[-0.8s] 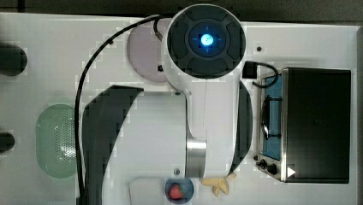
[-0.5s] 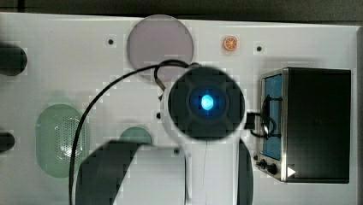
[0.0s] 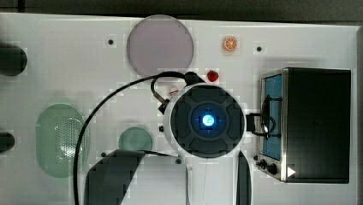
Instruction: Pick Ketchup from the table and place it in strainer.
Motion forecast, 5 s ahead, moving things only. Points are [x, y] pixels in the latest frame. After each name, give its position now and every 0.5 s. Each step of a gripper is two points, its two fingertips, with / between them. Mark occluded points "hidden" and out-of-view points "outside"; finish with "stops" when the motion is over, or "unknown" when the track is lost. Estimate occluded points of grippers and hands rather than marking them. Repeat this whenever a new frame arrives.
red ketchup bottle: [180, 114] [180, 114] [180, 114] [180, 114] [179, 114] [178, 113] [176, 109] hidden [128, 110] [70, 136] [55, 146]
gripper: [203, 141]/[174, 116] [204, 141]/[174, 132] [195, 132]/[168, 134] [193, 122]/[168, 125] [192, 120]/[169, 124] [189, 117]/[172, 120] [189, 121]/[173, 124] [187, 110]/[166, 114] [139, 105]/[116, 110] [72, 141]/[50, 145] [46, 148]/[23, 150]

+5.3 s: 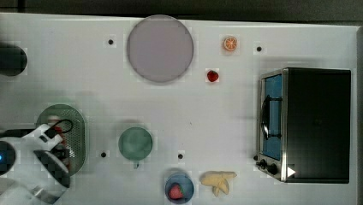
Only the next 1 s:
gripper: [62, 153]/[35, 155] [72, 144]/[44, 143] [94, 101]/[62, 92]

